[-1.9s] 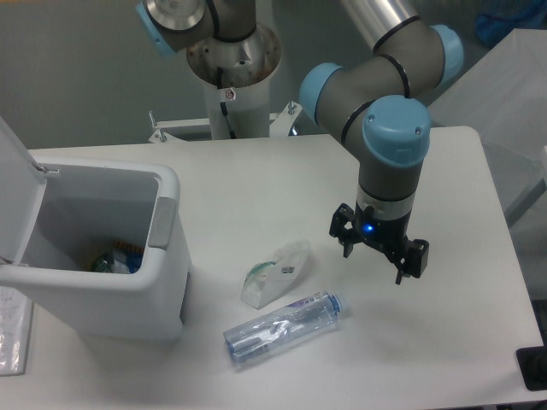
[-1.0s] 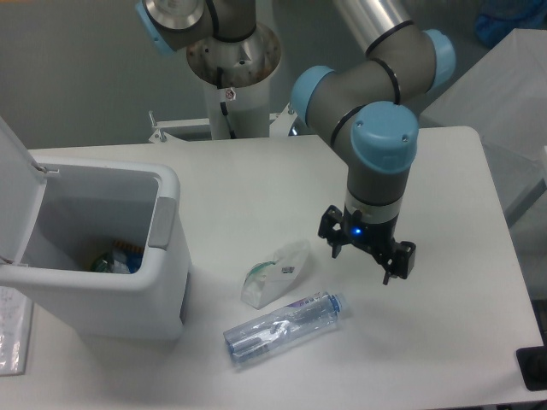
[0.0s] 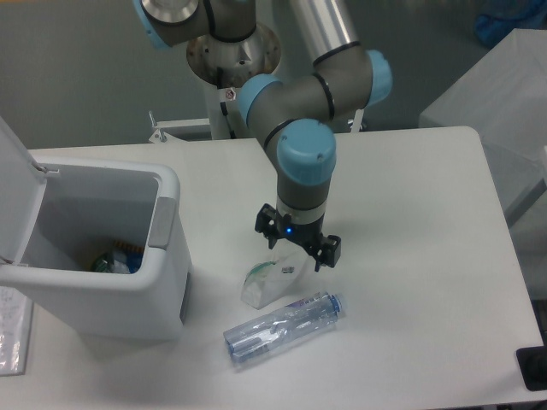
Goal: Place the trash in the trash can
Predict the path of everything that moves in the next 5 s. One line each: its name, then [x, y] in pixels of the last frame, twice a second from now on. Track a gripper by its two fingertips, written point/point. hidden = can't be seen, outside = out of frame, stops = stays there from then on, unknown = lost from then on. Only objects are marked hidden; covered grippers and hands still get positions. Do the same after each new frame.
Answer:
white plastic wrapper: [276, 274] [275, 279] [276, 285] [277, 278] [257, 275] [222, 270] [188, 268] [146, 253] [126, 250] [110, 249] [108, 256]
gripper: [318, 266]/[275, 246] [294, 269]/[277, 260] [290, 269]/[290, 269] [298, 257]/[298, 257] [284, 257]/[284, 257] [245, 239]/[245, 239] [220, 238]/[220, 238] [176, 216]/[176, 216] [141, 202]/[141, 202] [159, 227]/[116, 195] [172, 230]/[113, 186]

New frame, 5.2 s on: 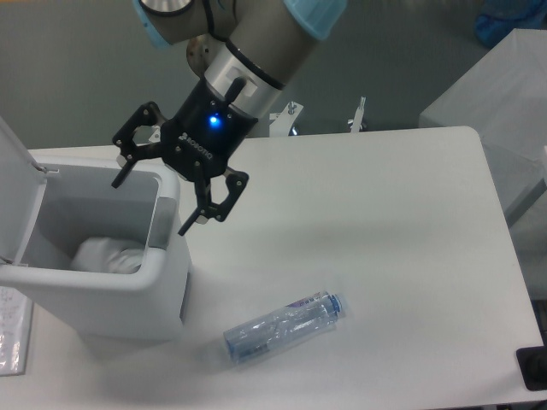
white plastic wrapper: [108, 259] [122, 260] stops
clear plastic bottle: [284, 328] [284, 328] [284, 328] [284, 328] [284, 328] [284, 328] [284, 328] [284, 328] [283, 327] [281, 323] [275, 316]
gripper: [179, 230]/[120, 187] [233, 248]/[171, 208] [284, 283]/[222, 247] [340, 325]/[283, 303] [337, 334]/[281, 312] [349, 335]/[292, 314] [306, 354]/[260, 324] [274, 362]/[237, 327] [264, 361]/[232, 327] [258, 361]/[234, 335] [255, 359]/[236, 338]

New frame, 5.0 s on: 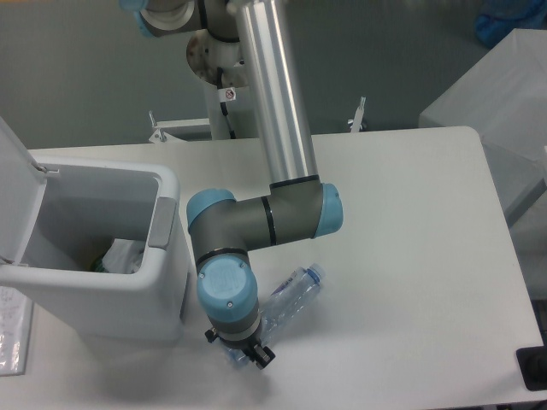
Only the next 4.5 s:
clear plastic bottle: [275, 316] [275, 310] [258, 299] [210, 267] [123, 210] [62, 212] [34, 224] [58, 233] [106, 241] [138, 234]
gripper: [255, 359]/[236, 338] [271, 360]/[247, 338] [284, 359]/[250, 336] [205, 285]/[163, 254] [112, 221]/[71, 179] [29, 239]/outside [25, 249]/outside [52, 261]/[19, 214] [85, 243]/[48, 187] [123, 239]/[81, 183]

